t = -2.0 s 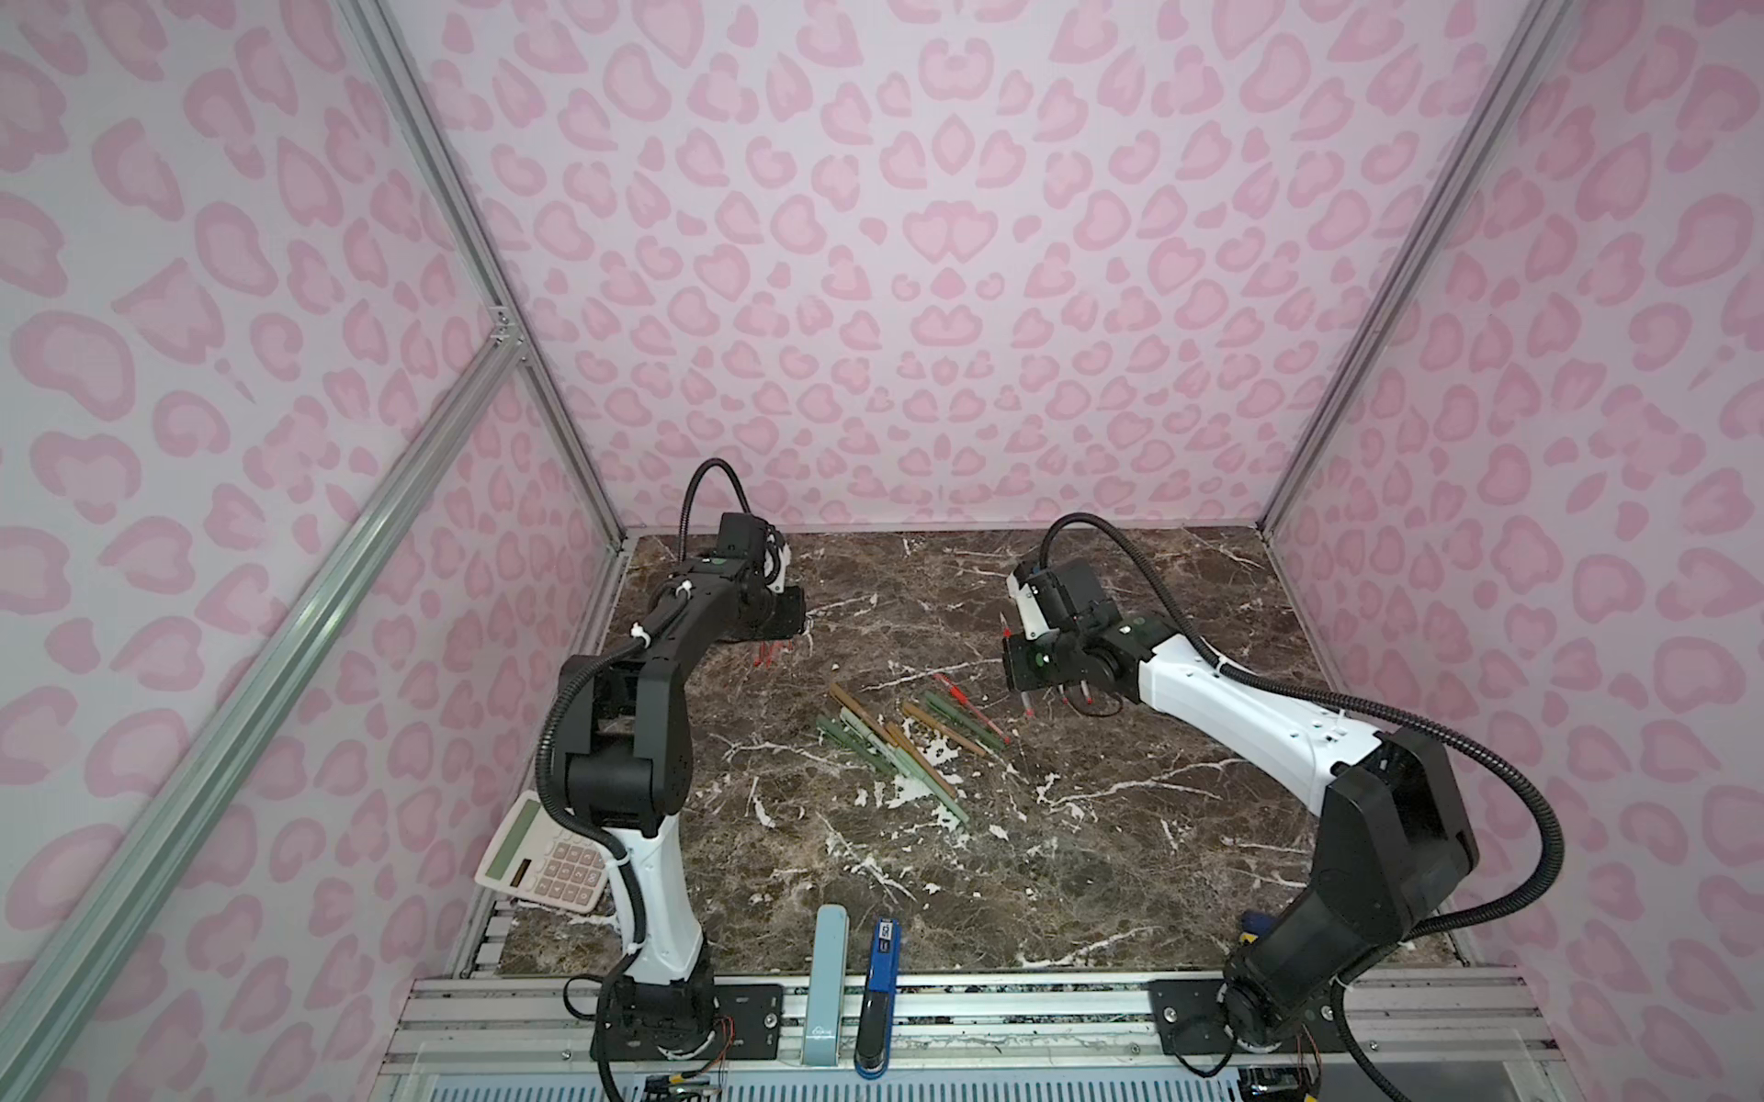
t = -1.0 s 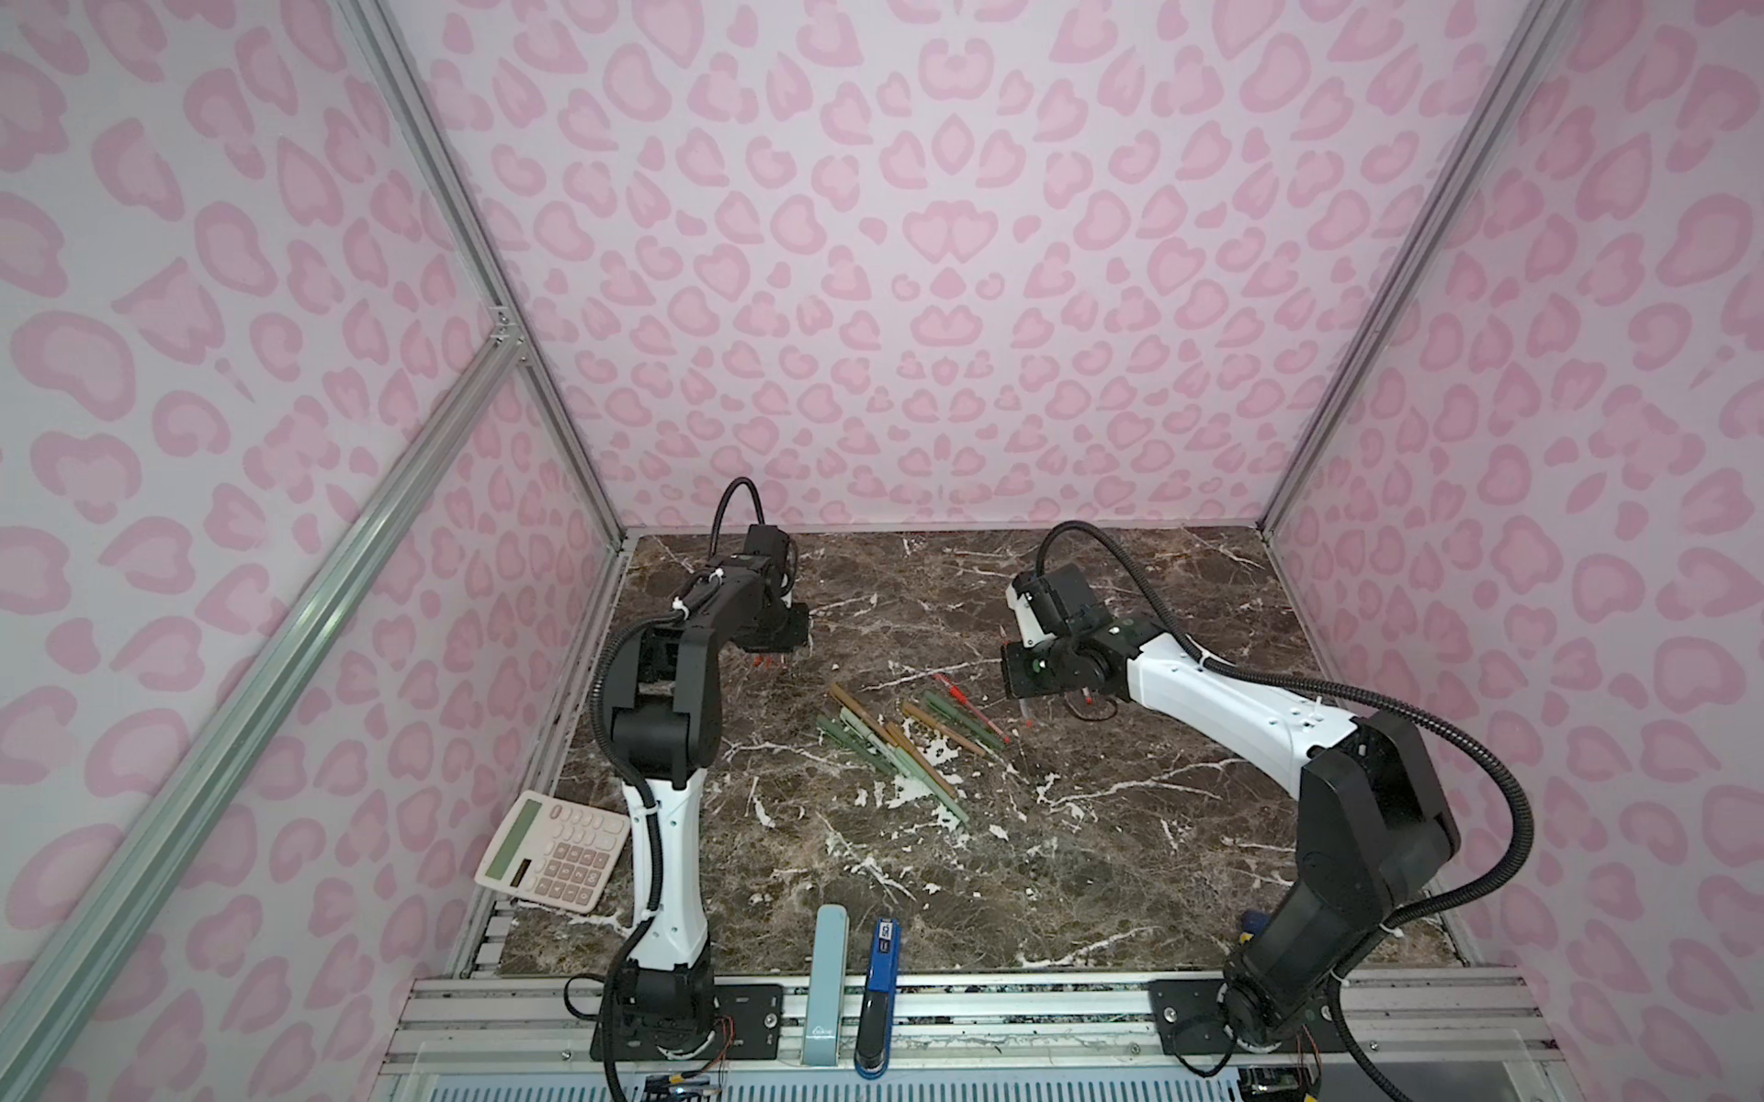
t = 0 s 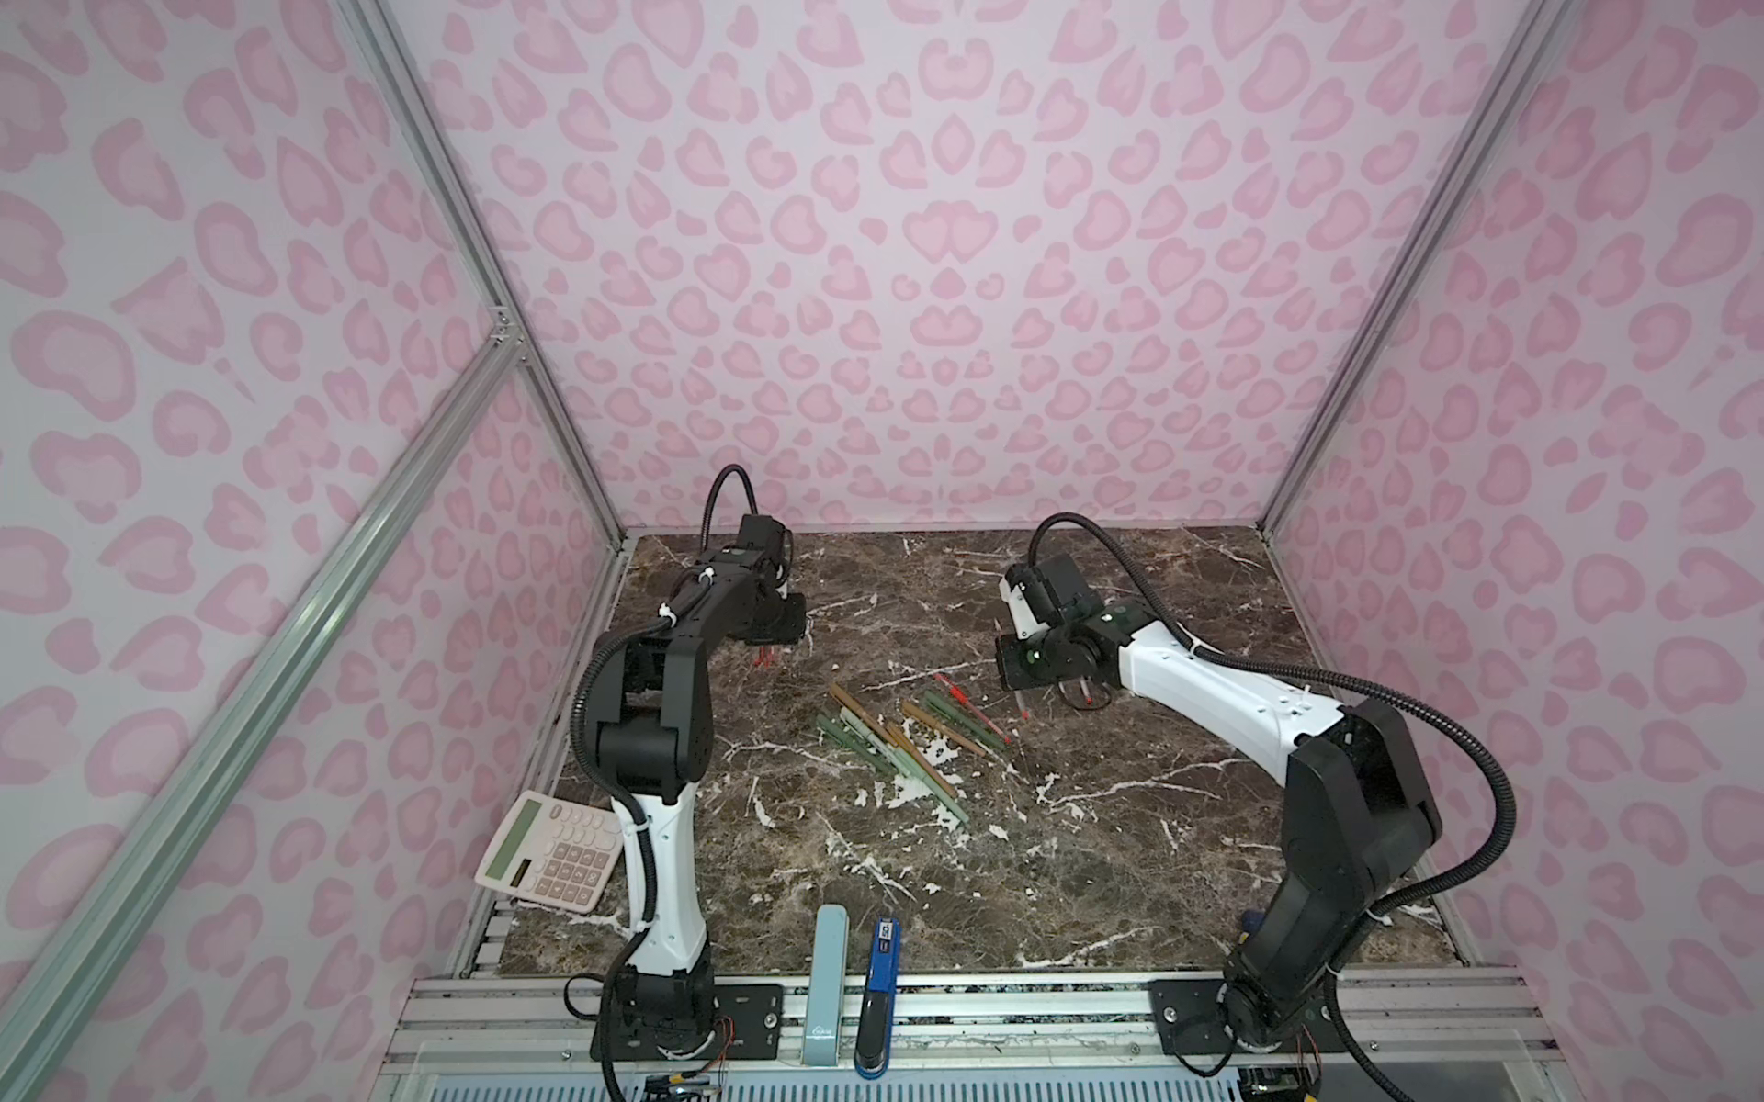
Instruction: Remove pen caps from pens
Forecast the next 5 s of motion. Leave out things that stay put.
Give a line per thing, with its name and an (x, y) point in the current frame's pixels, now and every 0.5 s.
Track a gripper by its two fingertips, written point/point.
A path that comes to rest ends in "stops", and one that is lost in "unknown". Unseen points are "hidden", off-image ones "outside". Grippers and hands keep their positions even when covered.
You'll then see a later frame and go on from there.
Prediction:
robot's left gripper: (775, 637)/(795, 636) (788, 649)/(814, 648) (787, 648)/(813, 648) (786, 648)/(812, 648) (779, 646)/(808, 644) (769, 635)/(800, 626) (766, 663)/(801, 632) (765, 668)/(797, 617) (775, 657)/(801, 604) (774, 661)/(801, 608) (751, 642)/(790, 597)
robot's right gripper: (1002, 668)/(1006, 667) (1014, 679)/(1018, 679) (1014, 665)/(1018, 665) (1020, 665)/(1025, 664) (1019, 667)/(1035, 665) (899, 643)/(917, 643) (793, 662)/(808, 666) (774, 657)/(778, 659) (755, 661)/(756, 661) (761, 659)/(763, 660) (814, 642)/(815, 643)

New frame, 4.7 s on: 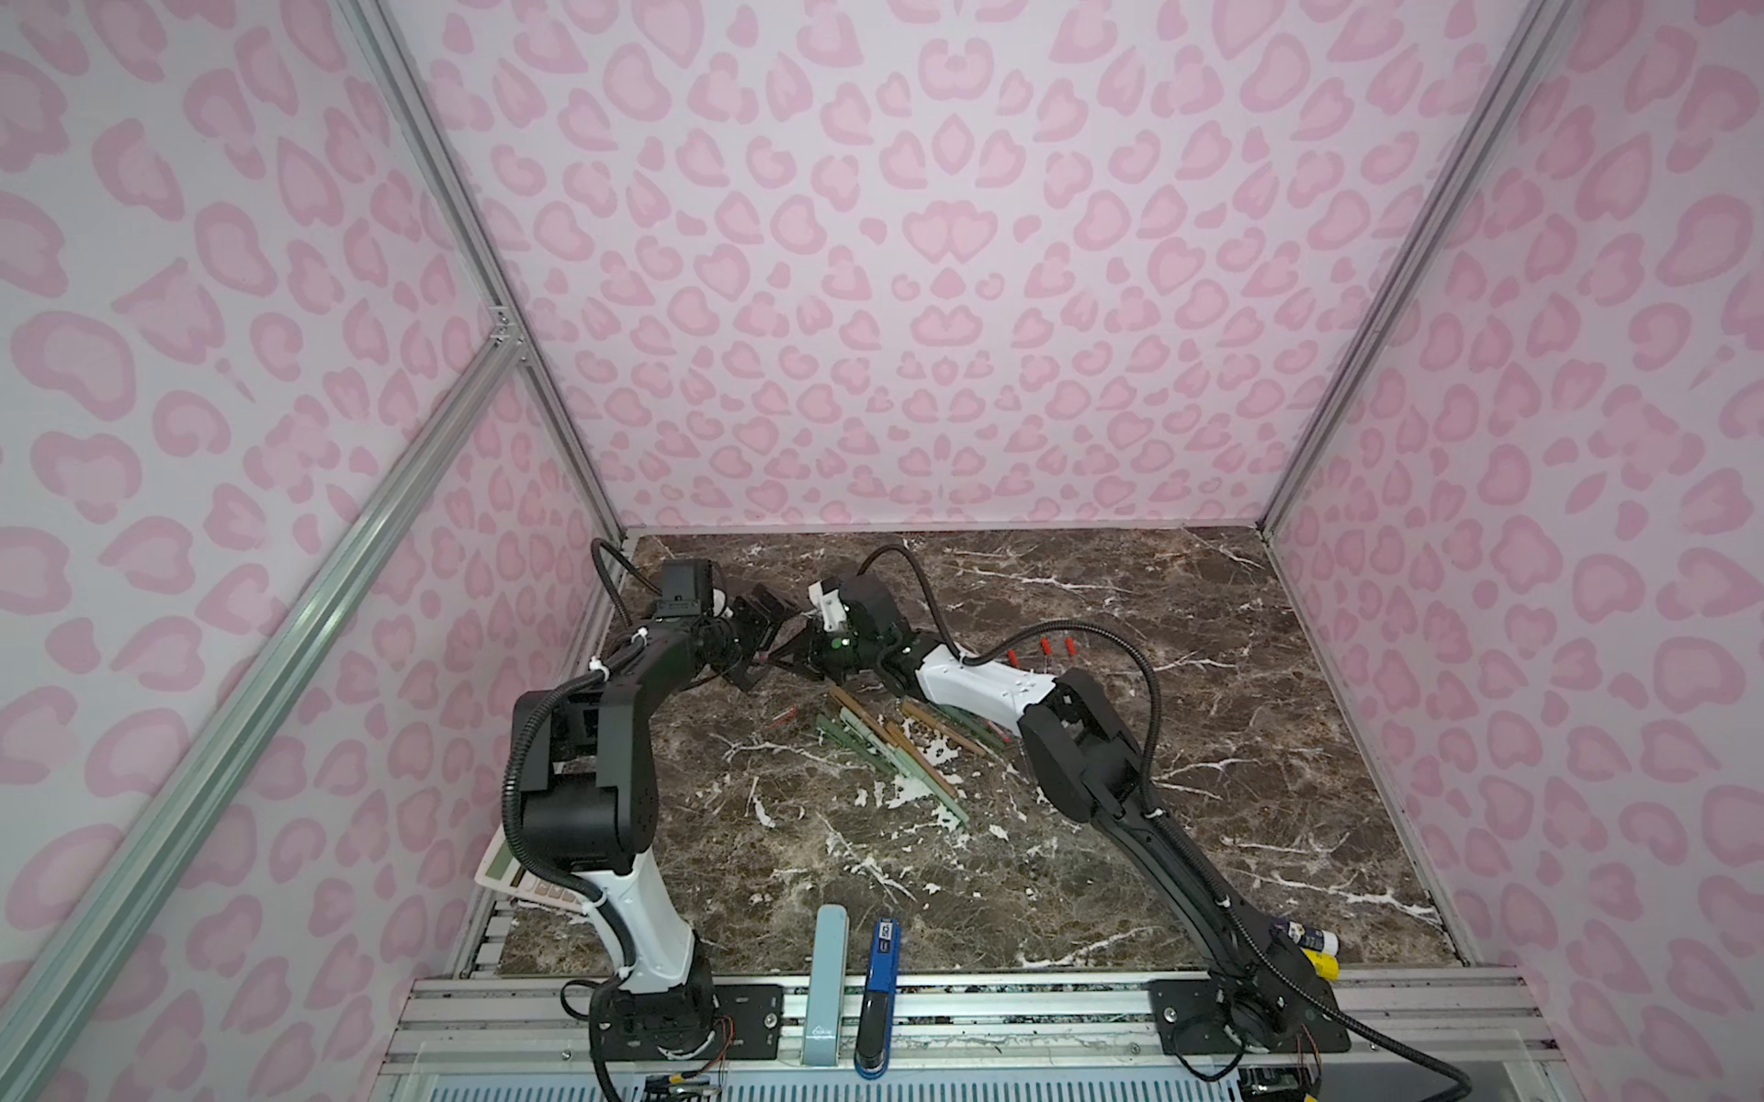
red pen: hidden (967, 703) (967, 703) (967, 703) (971, 698) (976, 684) (939, 651) (901, 621) (870, 634) (854, 642) (851, 642)
red pen cap: hidden (948, 683) (948, 683) (948, 683) (952, 677) (960, 661) (925, 624) (890, 591) (859, 604) (843, 612) (841, 612)
robot's left gripper: (771, 661)/(799, 609) (745, 631)/(797, 599) (776, 619)/(837, 611) (780, 620)/(841, 611) (779, 618)/(841, 609) (787, 617)/(847, 609) (819, 622)/(871, 608) (833, 616)/(873, 595) (838, 606)/(865, 589) (837, 599)/(852, 589) (842, 597)/(844, 597)
robot's right gripper: (769, 656)/(770, 657) (861, 637)/(872, 641) (954, 687)/(979, 682) (987, 719)/(1003, 713) (984, 722)/(997, 716) (991, 708)/(994, 706) (976, 675)/(979, 674) (903, 651)/(906, 651) (869, 658)/(873, 658) (858, 666)/(861, 666) (855, 666)/(858, 666)

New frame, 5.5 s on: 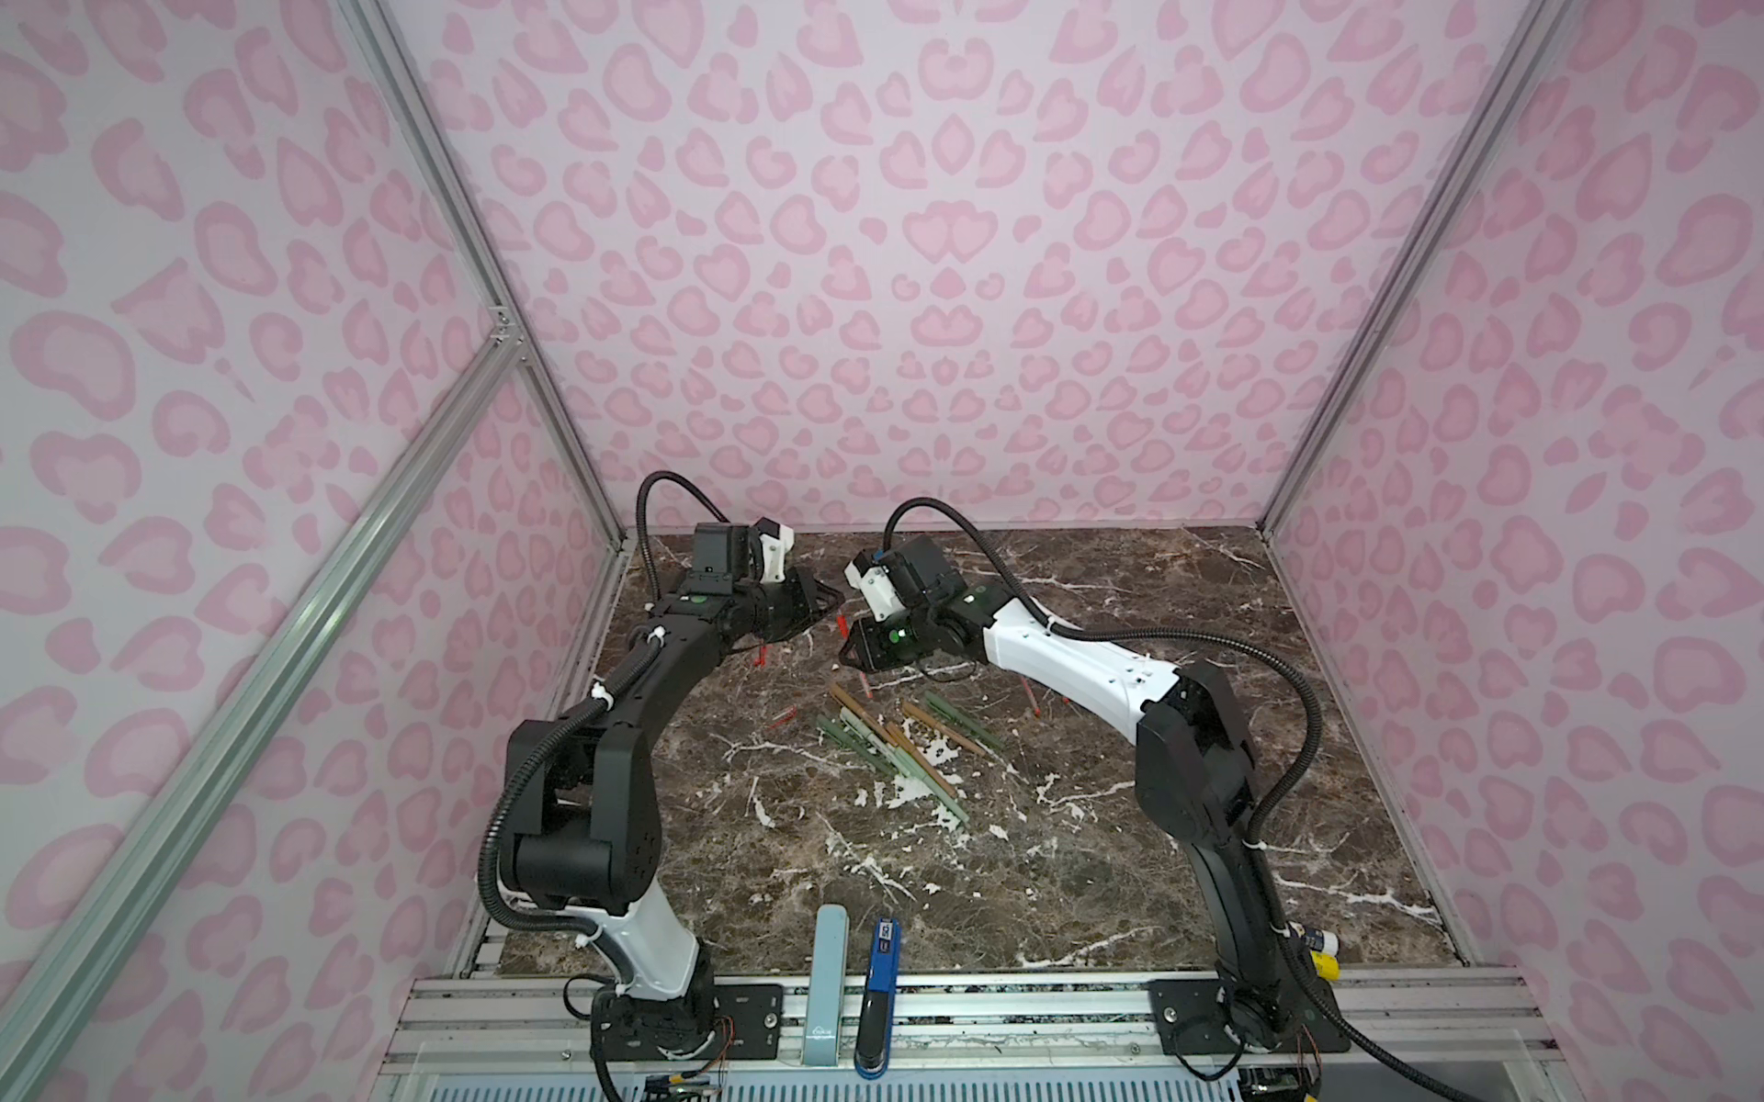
red pen: (849, 645) (863, 675) (923, 692) (998, 689) (1001, 683) (999, 681) (998, 680) (998, 680) (998, 680) (998, 680) hidden
red pen cap: (841, 612) (819, 601) (788, 601) (788, 642) (786, 656) (783, 660) (783, 661) (783, 661) (783, 661) (783, 661) hidden
robot's left gripper: (839, 600)/(843, 598) (817, 590)/(821, 588) (788, 591)/(792, 589) (789, 622)/(794, 621) (791, 642)/(797, 641) (781, 648)/(797, 647) (771, 632)/(797, 630) (775, 638)/(802, 635) (774, 639)/(807, 636) (762, 635)/(810, 630) (754, 636)/(818, 635)
robot's right gripper: (841, 657)/(854, 654) (850, 675)/(853, 674) (909, 700)/(912, 699) (987, 685)/(990, 684) (1000, 684)/(1004, 683) (1001, 688)/(1005, 688) (1000, 683)/(1005, 683) (999, 683)/(1014, 681) (999, 664)/(1017, 662) (953, 690)/(978, 682) (966, 728)/(987, 720)

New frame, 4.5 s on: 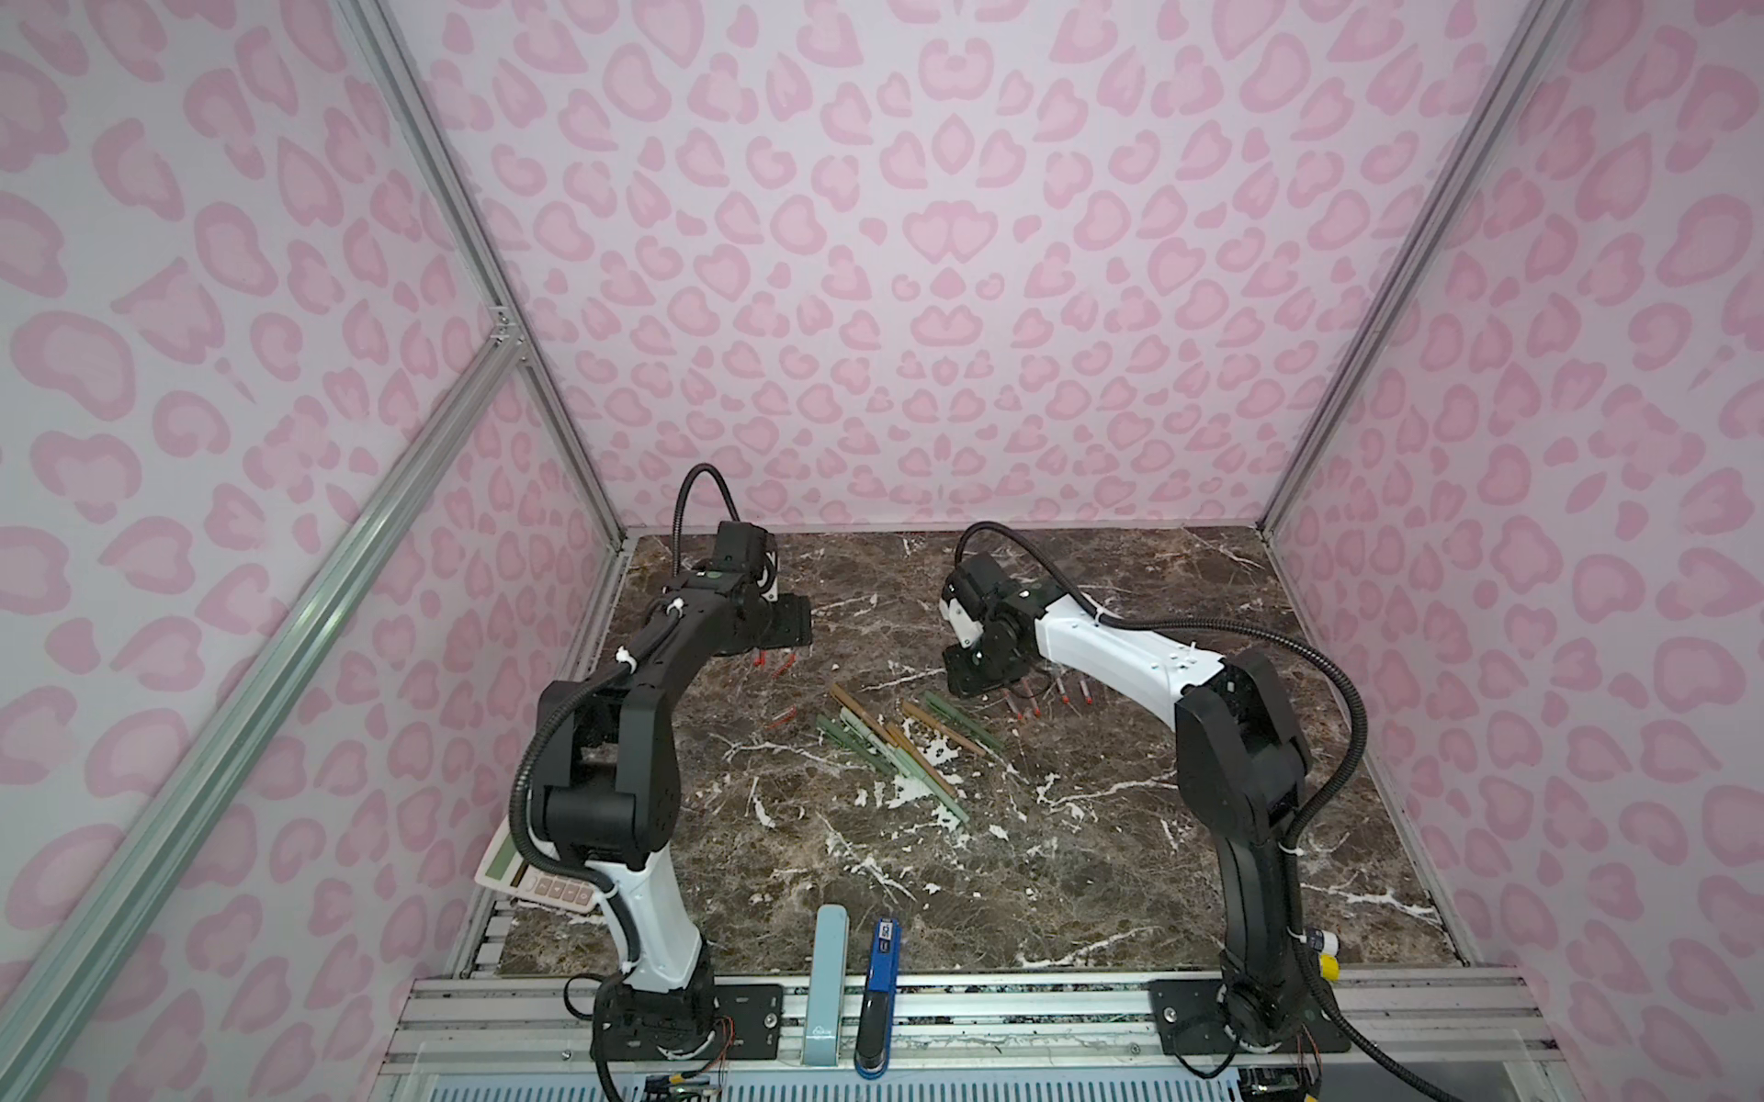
green pen: (965, 722) (965, 722) (969, 720) (972, 704) (924, 665) (873, 671) (854, 675) (848, 675) (847, 681) (883, 716) (977, 733)
green pen cap: (934, 700) (934, 700) (941, 698) (947, 679) (906, 635) (856, 641) (840, 642) (836, 642) (830, 641) (801, 629) (759, 642)
robot's left gripper: (762, 635)/(810, 630) (754, 636)/(818, 635) (747, 630)/(811, 635) (740, 624)/(804, 625) (788, 627)/(831, 615) (821, 631)/(852, 619) (830, 629)/(850, 621) (837, 626)/(841, 625) (832, 625)/(837, 624) (794, 600)/(799, 598) (744, 626)/(751, 626)
robot's right gripper: (953, 689)/(978, 682) (966, 728)/(987, 720) (970, 726)/(982, 721) (975, 708)/(980, 706) (924, 672)/(928, 671) (864, 676)/(868, 674) (846, 680)/(851, 679) (840, 681)/(850, 678) (835, 681)/(838, 680) (883, 745)/(887, 744) (967, 717)/(971, 717)

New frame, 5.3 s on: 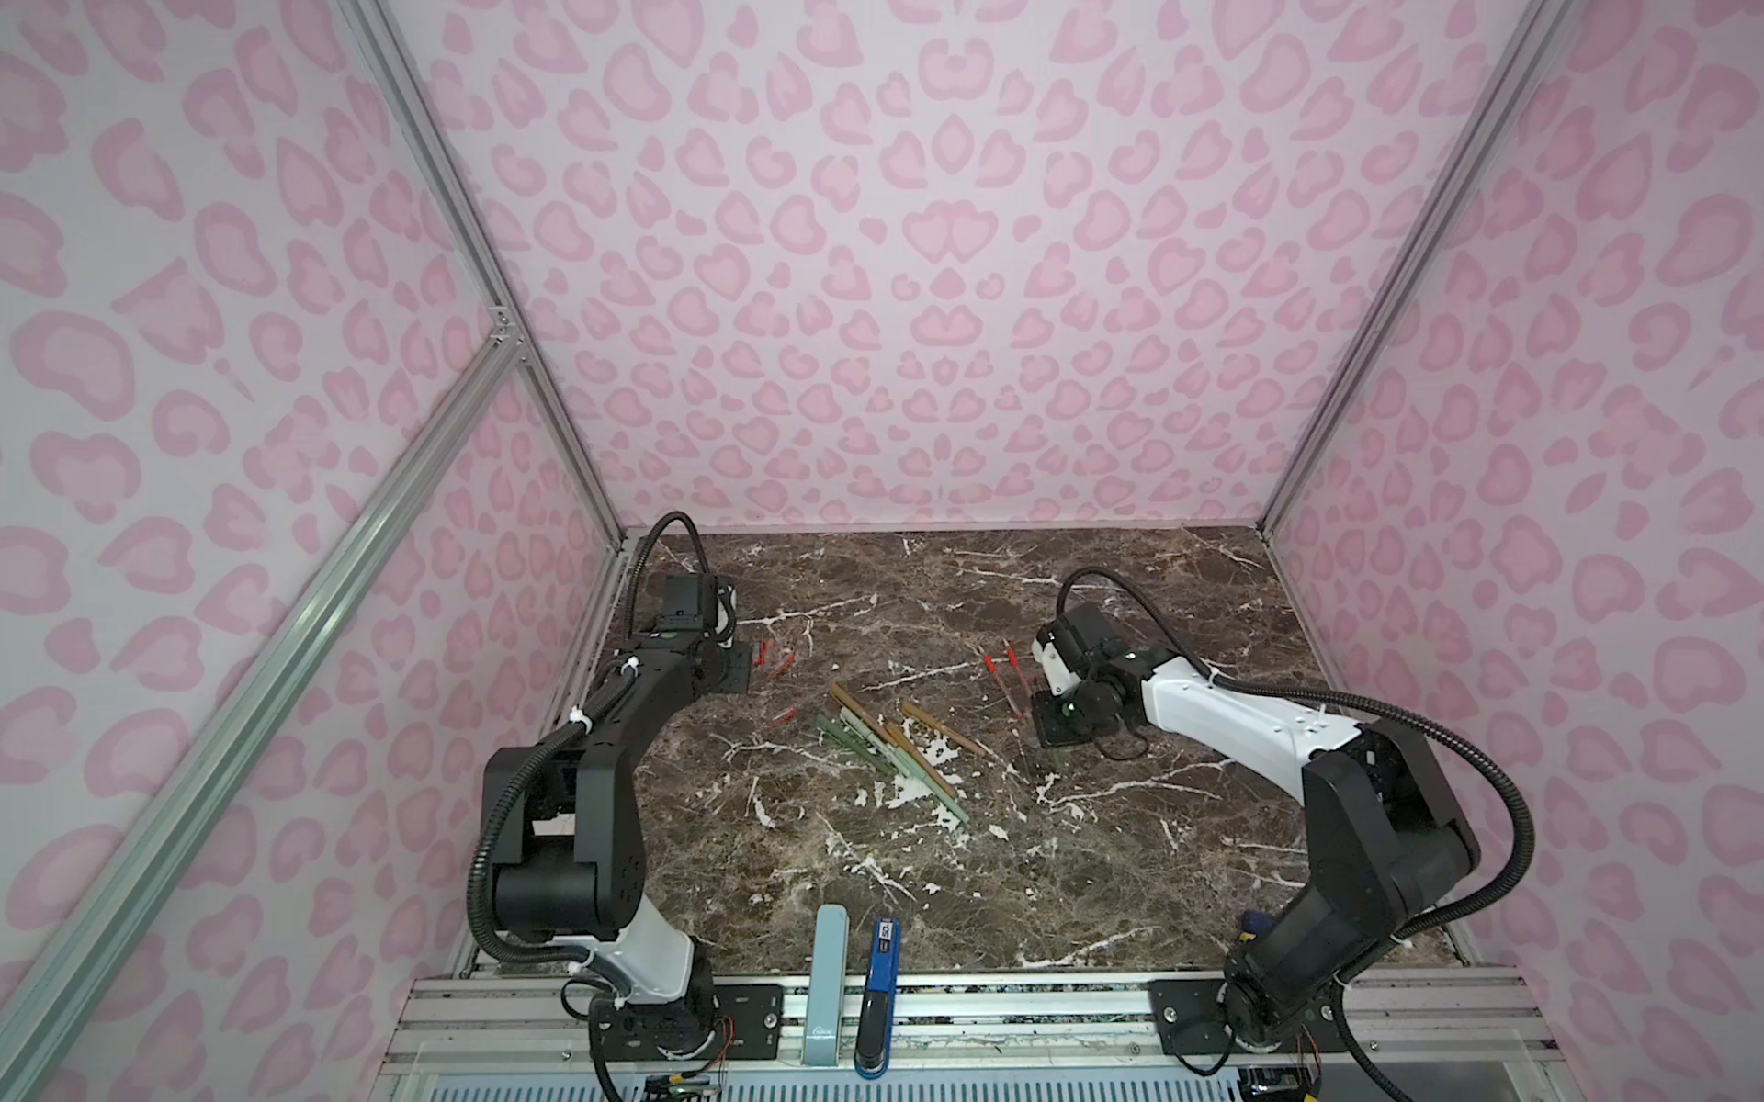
green pen: (1050, 741) (1112, 759) (1127, 777) (1127, 777) (1127, 777) (1127, 777) hidden hidden hidden (1127, 777) (1127, 777)
green pen cap: (736, 683) hidden (684, 697) (684, 697) (684, 697) (684, 697) (684, 697) (684, 697) (684, 697) (684, 697) hidden
green pen: (860, 744) (860, 744) (860, 744) (860, 744) (860, 744) (860, 744) (860, 744) (860, 744) (857, 749) (843, 725) (835, 715)
green pen cap: (832, 730) (832, 730) (832, 730) (832, 730) (832, 730) (832, 730) (832, 730) hidden hidden (821, 703) (816, 691)
robot's left gripper: (719, 667)/(726, 667) (700, 678)/(707, 679) (677, 685)/(689, 685) (668, 678)/(690, 679) (651, 656)/(703, 655) (649, 650)/(721, 647) (646, 643)/(718, 637) (648, 646)/(718, 638) (647, 642)/(715, 633) (680, 641)/(735, 634) (751, 651)/(781, 640)
robot's right gripper: (1041, 733)/(1046, 732) (1119, 758)/(1124, 757) (1123, 774)/(1134, 772) (1117, 762)/(1139, 759) (1050, 750)/(1080, 739) (904, 754)/(928, 738) (840, 752)/(859, 737) (844, 759)/(860, 747) (851, 764)/(854, 761) (842, 736)/(846, 734) (828, 711)/(832, 710)

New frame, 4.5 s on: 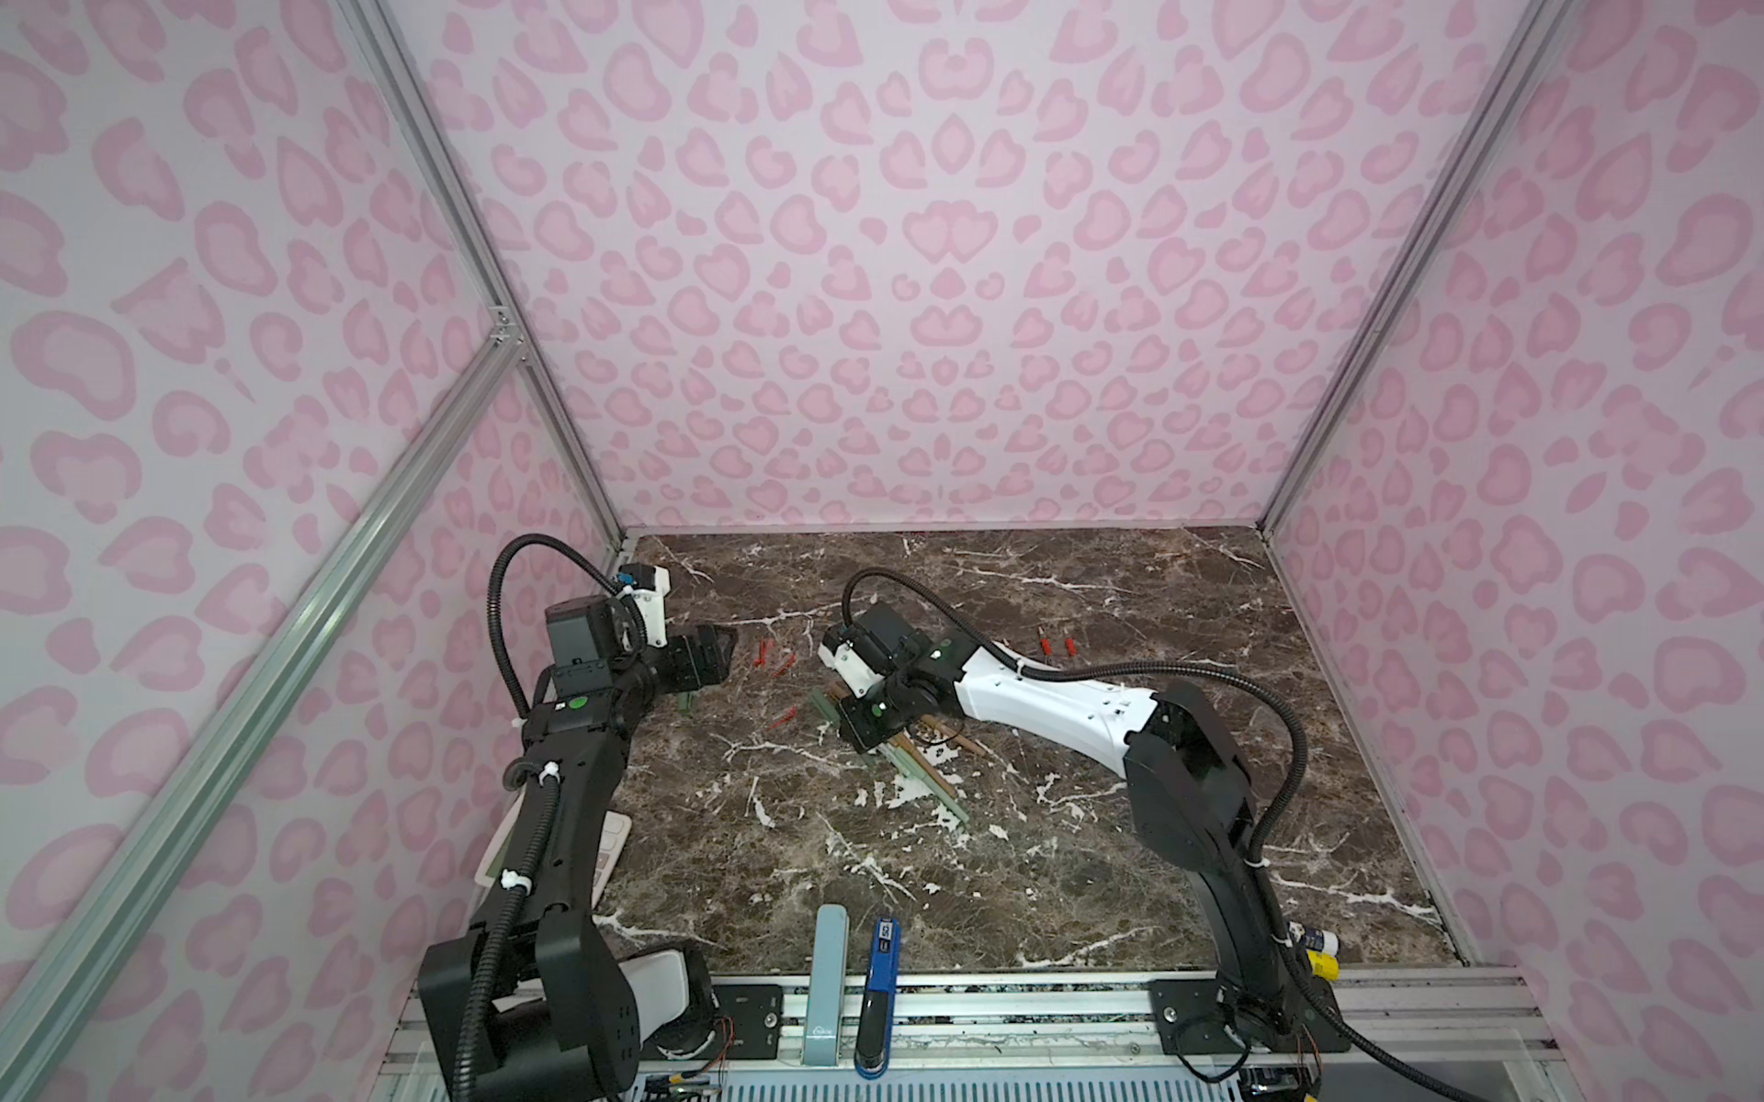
green pen: (843, 725) (835, 715) (827, 706) (822, 703) (818, 707) (851, 742) (915, 757) (987, 766) (1046, 787) (1089, 797) (1106, 806)
green pen cap: (821, 703) (816, 691) (810, 680) (808, 672) (803, 669) (768, 651) (725, 657) (700, 683) (707, 692) stops
robot's left gripper: (680, 641)/(735, 634) (751, 651)/(781, 640) (803, 653)/(819, 649) (810, 650)/(813, 649) (806, 647)/(810, 646) (756, 620)/(760, 618) (718, 629)/(724, 627) (691, 659)/(698, 658) (688, 676)/(695, 676) (694, 686)/(702, 685) (694, 678)/(711, 677)
robot's right gripper: (842, 736)/(846, 734) (828, 711)/(832, 710) (815, 704)/(818, 703) (810, 706)/(818, 703) (805, 710)/(808, 709) (850, 764)/(855, 762) (900, 743)/(904, 742) (975, 748)/(979, 747) (1041, 773)/(1046, 772) (1080, 779)/(1085, 778) (1093, 784)/(1100, 783)

